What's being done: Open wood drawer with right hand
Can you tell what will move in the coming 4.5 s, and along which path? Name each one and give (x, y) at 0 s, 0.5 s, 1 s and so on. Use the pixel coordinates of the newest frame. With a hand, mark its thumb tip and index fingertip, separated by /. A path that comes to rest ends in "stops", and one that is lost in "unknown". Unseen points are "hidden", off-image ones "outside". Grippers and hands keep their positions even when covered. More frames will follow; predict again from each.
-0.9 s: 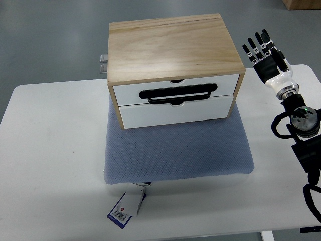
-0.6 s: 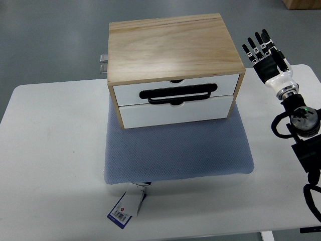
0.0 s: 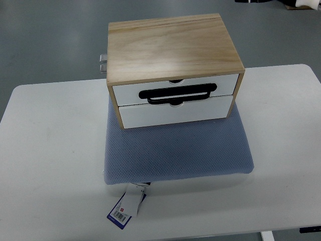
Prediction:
white-fronted wooden drawer with black handle: (177, 90) (177, 90) (177, 90) (177, 93) (177, 96) (178, 100) (180, 105) (182, 111) stops
black and white robot hand: outside (175, 72)/(149, 33) (153, 115)/(131, 81) (163, 124)/(142, 91) (174, 132)/(153, 100) (180, 122)/(157, 91) (179, 85)/(153, 50) (179, 47)/(149, 10) (234, 21)/(213, 1) (284, 4)/(273, 0)

